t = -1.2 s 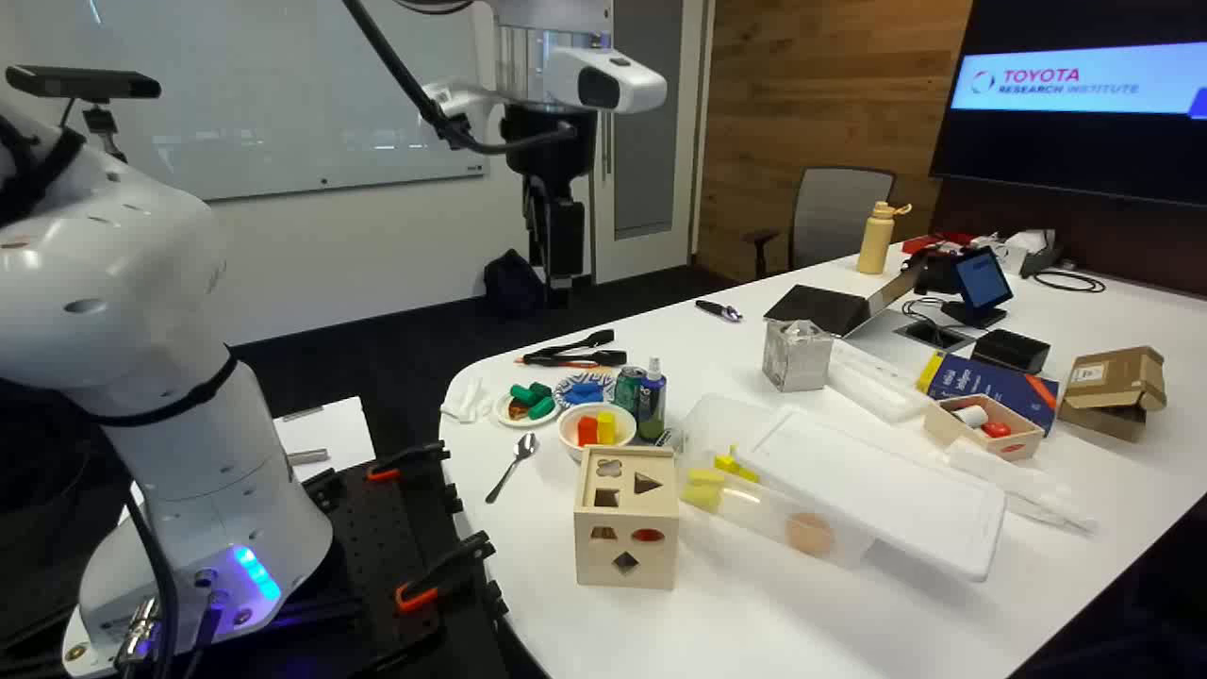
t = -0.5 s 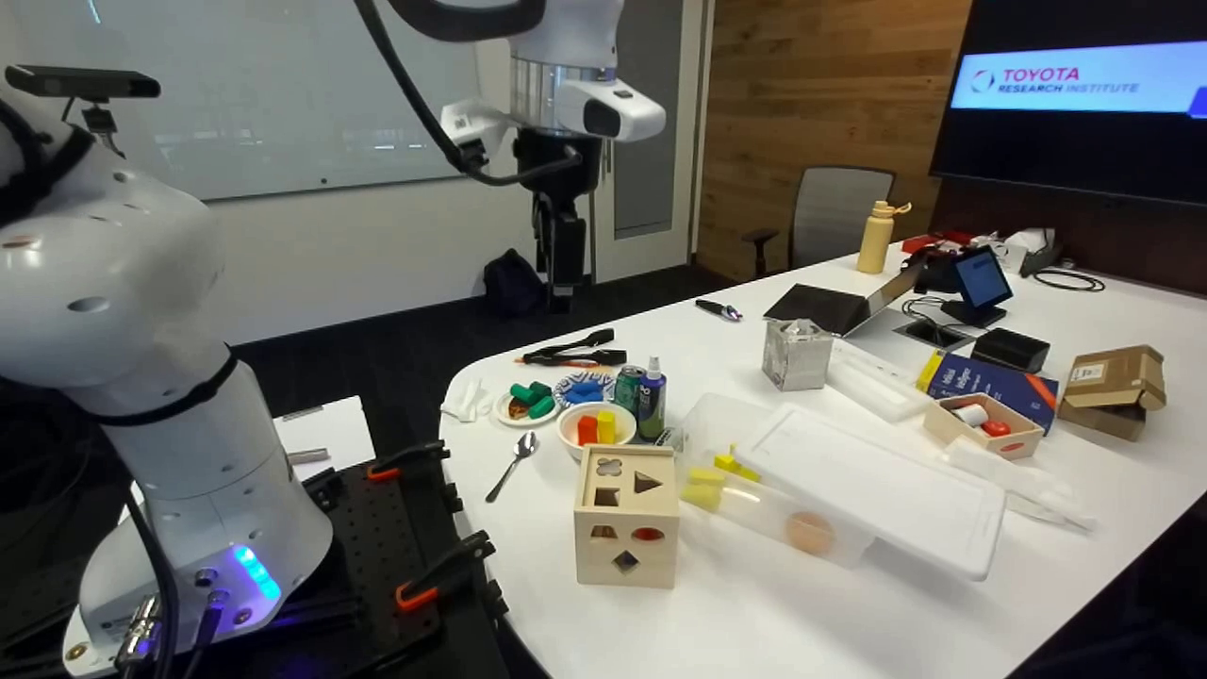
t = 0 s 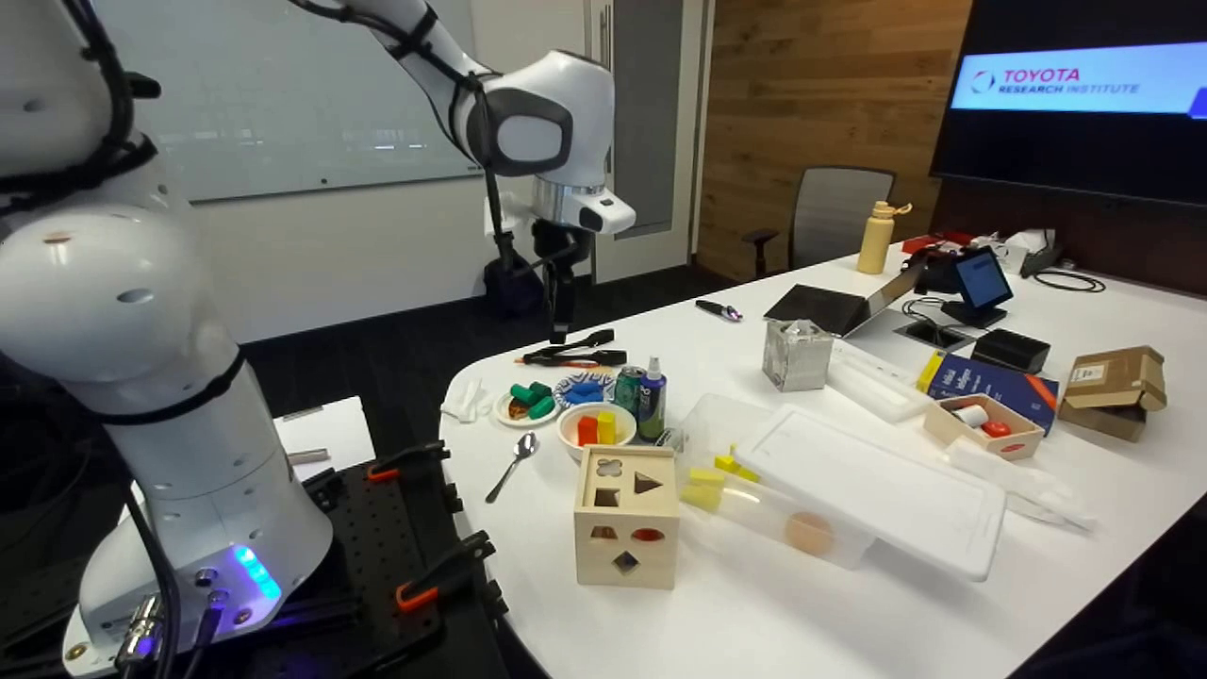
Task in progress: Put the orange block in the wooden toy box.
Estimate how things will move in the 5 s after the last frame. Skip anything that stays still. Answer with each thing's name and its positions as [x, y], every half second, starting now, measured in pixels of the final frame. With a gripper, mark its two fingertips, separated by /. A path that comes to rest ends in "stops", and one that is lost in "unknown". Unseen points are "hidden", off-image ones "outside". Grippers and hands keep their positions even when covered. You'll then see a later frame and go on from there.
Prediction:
orange block: [588, 432] [588, 432] [588, 432] [588, 432] [588, 432] [588, 432] [589, 431] [590, 427] [604, 400] [621, 373] [619, 418]
gripper: [559, 342]/[551, 313] [561, 379]/[562, 351] [560, 405]/[570, 378] [567, 415]/[578, 389] [574, 426]/[584, 401] [579, 433]/[588, 407] [585, 433]/[589, 420] [587, 428]/[590, 418] [602, 377]/[604, 369] [621, 358]/[620, 352] [620, 407]/[618, 396]

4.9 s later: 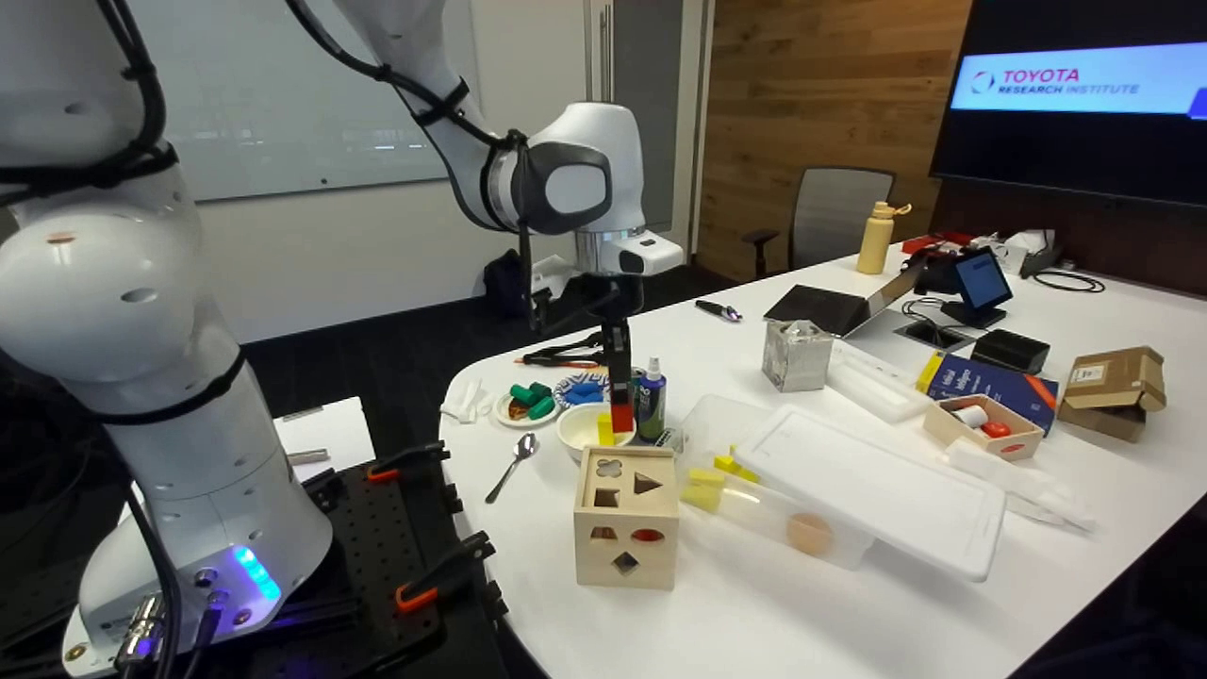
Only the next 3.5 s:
orange block: [622, 415] [599, 440] [597, 455] [597, 469] [602, 481] [606, 491] [607, 501] [609, 507]
gripper: [622, 400]/[620, 390] [599, 432]/[599, 418] [601, 442]/[602, 426] [595, 463]/[597, 448] [604, 471]/[606, 456] [607, 482]/[608, 466] [612, 491]/[613, 465] [621, 471]/[619, 429]

